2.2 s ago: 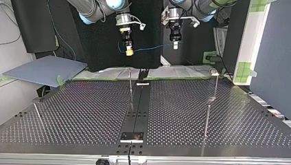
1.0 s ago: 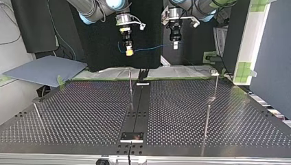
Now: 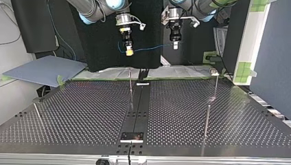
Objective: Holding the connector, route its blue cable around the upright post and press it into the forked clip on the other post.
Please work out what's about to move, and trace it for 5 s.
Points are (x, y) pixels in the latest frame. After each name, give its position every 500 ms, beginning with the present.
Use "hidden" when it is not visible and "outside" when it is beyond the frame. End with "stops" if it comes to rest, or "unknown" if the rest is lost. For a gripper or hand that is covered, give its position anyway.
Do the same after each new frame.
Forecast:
blue cable: (165, 45) (165, 45) (165, 45) (165, 45) (165, 45) (165, 45) (164, 45) (163, 45) (162, 45) (163, 47) (164, 52)
robot's left gripper: (175, 48) (175, 48) (175, 48) (175, 48) (175, 48) (175, 48) (175, 47) (171, 48) (170, 47) (172, 50) (176, 55)
robot's right gripper: (130, 52) (130, 52) (130, 52) (130, 52) (130, 52) (130, 52) (130, 52) (127, 51) (126, 50) (128, 54) (126, 57)

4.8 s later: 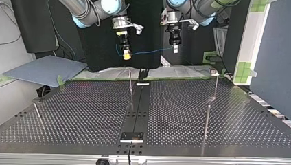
blue cable: (164, 49) (164, 57) (170, 65) (176, 73) (182, 82) (189, 93) (197, 102) (202, 112) (203, 115) (201, 116) (198, 117)
robot's left gripper: (175, 51) (178, 61) (187, 69) (201, 78) (221, 87) (224, 104) (233, 114) (239, 126) (239, 130) (231, 132) (226, 129)
robot's right gripper: (128, 56) (127, 63) (123, 74) (127, 79) (129, 85) (132, 93) (139, 100) (143, 104) (144, 105) (146, 108) (148, 108)

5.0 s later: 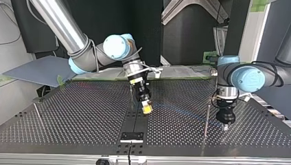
blue cable: (198, 117) (196, 114) (194, 112) (191, 111) (189, 108) (186, 105) (183, 102) (180, 99) (177, 98) stops
robot's left gripper: (226, 129) (222, 125) (220, 120) (218, 120) (219, 120) (218, 120) (218, 120) (218, 120) (218, 120) stops
robot's right gripper: (148, 108) (149, 105) (152, 99) (152, 90) (147, 77) (142, 63) (136, 59) (131, 55) (126, 47) (124, 51) (124, 52)

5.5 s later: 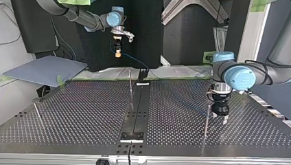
blue cable: (176, 96) (174, 93) (172, 91) stops
robot's left gripper: (220, 119) (219, 118) (220, 118) (221, 117) (223, 113) (226, 103) (229, 98) (238, 108) (237, 99) (243, 90) (235, 88)
robot's right gripper: (118, 54) (112, 54) (106, 50) (104, 45) (101, 46) (101, 46) (102, 46) (103, 46) (105, 49) (105, 53) (106, 55)

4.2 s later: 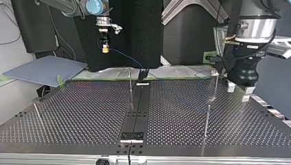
robot's left gripper: (239, 94) (242, 90) (227, 86) (213, 81) (210, 79) (218, 75) (228, 73) (239, 71) (235, 78) (228, 89) (227, 92)
robot's right gripper: (106, 50) (105, 55) (107, 55) (107, 55) (108, 55) (108, 54) (108, 54) (108, 54) (108, 54) (109, 55) (110, 56)

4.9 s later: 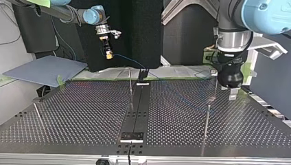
blue cable: (173, 91) (173, 91) (174, 91) (174, 90) (174, 90) (174, 89) (174, 89) (174, 90) (174, 93) (174, 98) (173, 103)
robot's left gripper: (229, 93) (214, 87) (197, 91) (186, 92) (183, 94) (180, 99) (185, 100) (186, 104) (190, 112) (192, 119) (197, 130)

